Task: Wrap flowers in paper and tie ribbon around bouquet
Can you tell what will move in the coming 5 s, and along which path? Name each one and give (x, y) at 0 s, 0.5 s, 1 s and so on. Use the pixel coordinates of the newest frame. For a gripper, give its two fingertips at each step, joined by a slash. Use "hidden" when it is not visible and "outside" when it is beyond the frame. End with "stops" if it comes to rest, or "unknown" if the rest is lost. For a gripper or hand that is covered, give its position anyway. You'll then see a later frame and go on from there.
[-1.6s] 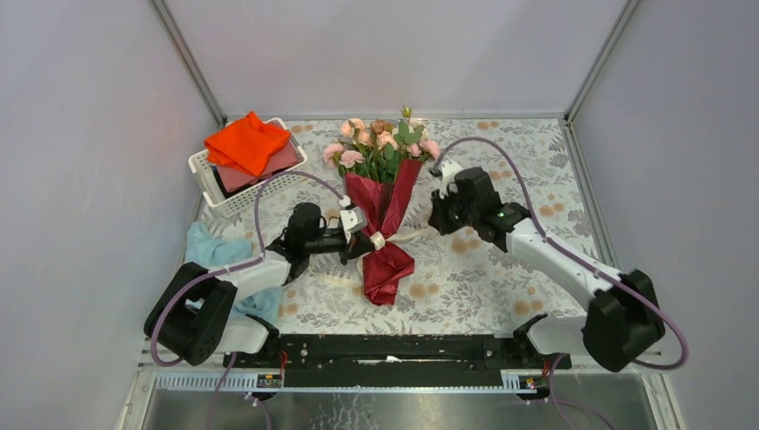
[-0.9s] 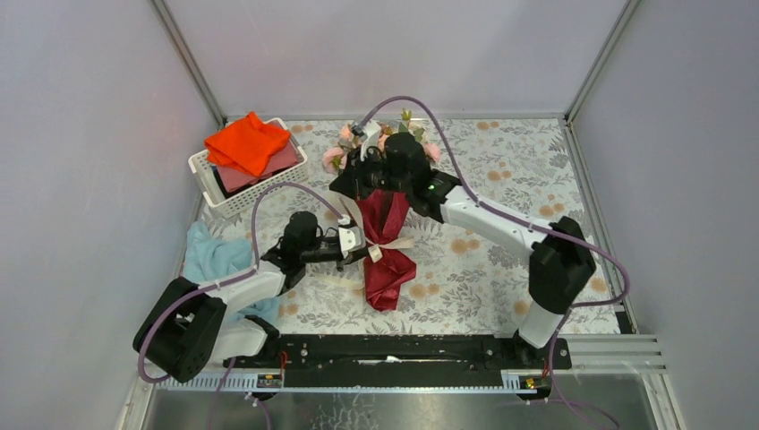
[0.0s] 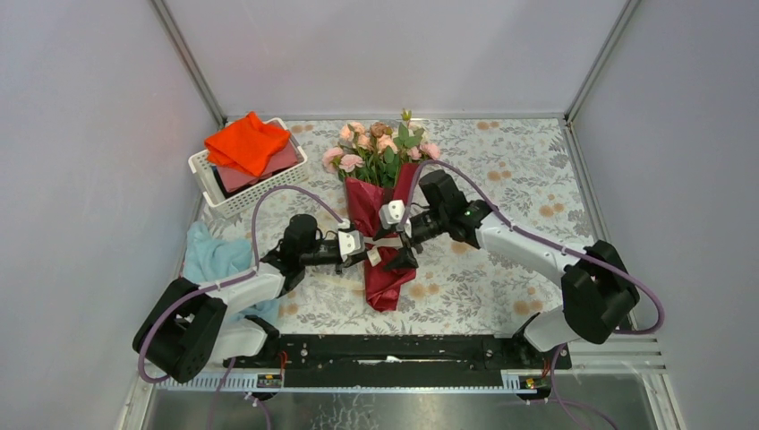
cream ribbon: (371, 255) (364, 254) (356, 252) (351, 252) (352, 256) (353, 261) (370, 262) (392, 263) (396, 258) stops
robot's left gripper: (376, 255)/(376, 255) (376, 256)/(376, 256) (354, 196)/(366, 225) (312, 189)/(326, 205) (321, 217)/(321, 217) (362, 264)/(362, 264) (420, 306)/(420, 306) (444, 294)/(441, 320) (377, 225)/(386, 250) (332, 218)/(342, 225) (342, 217)/(347, 225)
robot's right gripper: (382, 269)/(373, 241) (371, 258)/(369, 253) (373, 245)/(373, 245) (374, 242)/(374, 242) (376, 241)/(376, 241) (375, 225)/(375, 225) (374, 215)/(374, 215) (375, 215)/(375, 215) (366, 225)/(366, 225) (339, 251)/(344, 242) (360, 249)/(371, 229)

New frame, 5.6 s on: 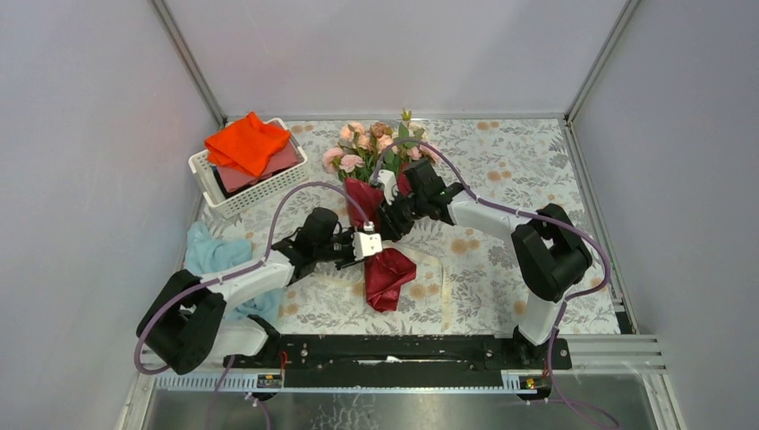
robot's left gripper: (366, 246)/(368, 256) (365, 242)/(366, 252) (371, 238)/(374, 250) (373, 238)/(374, 247) (375, 238)/(375, 238) stops
robot's right gripper: (378, 238)/(382, 232) (382, 243)/(385, 237) (382, 238)/(382, 238) (381, 231)/(381, 231) (383, 246)/(384, 245) (385, 217)/(388, 215) (382, 234)/(383, 233) (374, 246)/(376, 244) (372, 246)/(376, 242) (379, 241)/(383, 232) (381, 233)/(382, 232)

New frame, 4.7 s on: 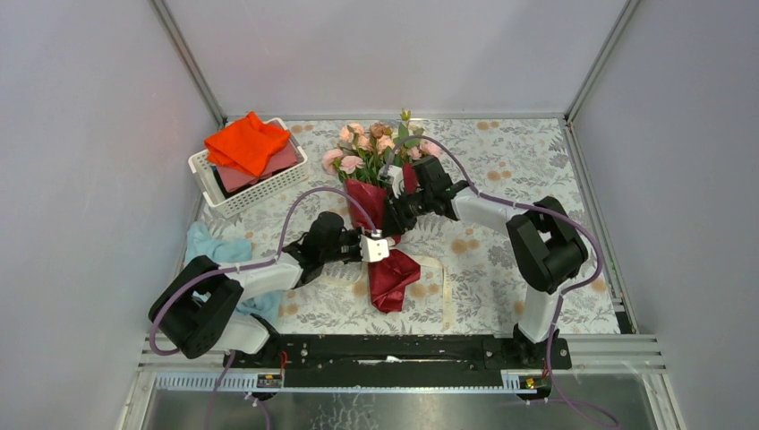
robot's left gripper: (373, 241)/(373, 241) (373, 241)/(373, 241) (373, 241)/(373, 241) (373, 241)/(373, 241) (373, 227)/(374, 242) (372, 223)/(372, 236) (372, 227)/(371, 239) (373, 233)/(372, 241) (375, 238)/(375, 238) (372, 242)/(372, 242) (374, 256)/(374, 256)
robot's right gripper: (380, 234)/(382, 231) (381, 241)/(383, 239) (373, 249)/(376, 243) (374, 246)/(374, 245) (376, 245)/(376, 245) (378, 246)/(378, 246) (378, 247)/(378, 247) (378, 247)/(378, 247) (378, 247)/(378, 247) (378, 249)/(380, 246) (375, 258)/(377, 251)

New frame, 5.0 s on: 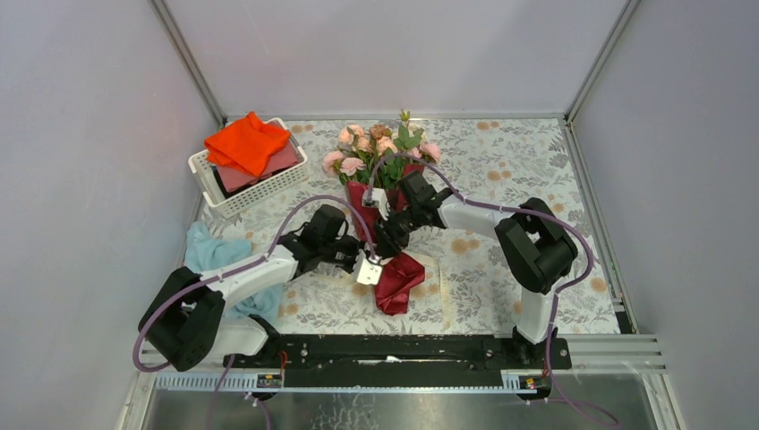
cream ribbon: (397, 265) (397, 265) (397, 265) (397, 265) (397, 261) (396, 260) (391, 255) (388, 251) (387, 249) (381, 243) (376, 242)
robot's left gripper: (374, 256)/(374, 256) (375, 256)/(375, 256) (373, 258)/(373, 258) (373, 258)/(373, 258) (358, 232)/(358, 265) (352, 244)/(355, 276) (348, 257)/(348, 257) (333, 253)/(333, 253) stops
robot's right gripper: (375, 259)/(377, 251) (379, 264)/(381, 257) (378, 252)/(378, 251) (377, 246)/(377, 246) (382, 240)/(382, 240) (380, 234)/(380, 234) (401, 225)/(401, 225) (429, 237)/(429, 237) (441, 249)/(441, 249) (434, 216)/(435, 216) (410, 224)/(422, 216)

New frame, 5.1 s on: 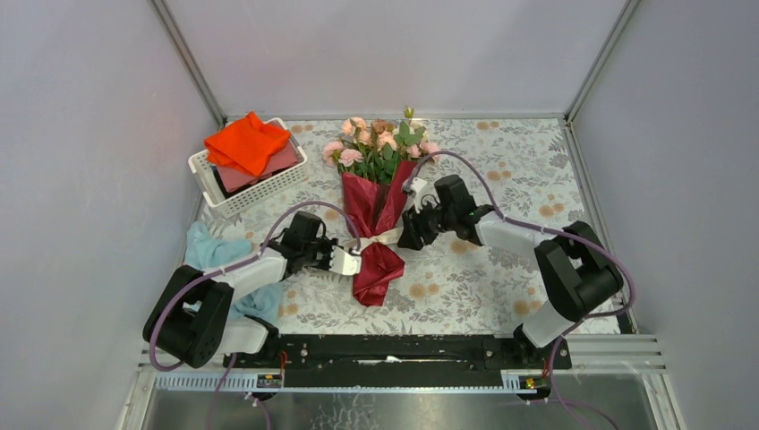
robot's right gripper: (399, 243)/(406, 235) (394, 243)/(404, 230) (392, 243)/(401, 231) (396, 235)/(396, 235) (403, 241)/(404, 240) (408, 249)/(408, 249) (426, 286)/(434, 285) (416, 246)/(426, 217) (411, 255)/(407, 226) (413, 242)/(413, 242) (416, 241)/(416, 241)

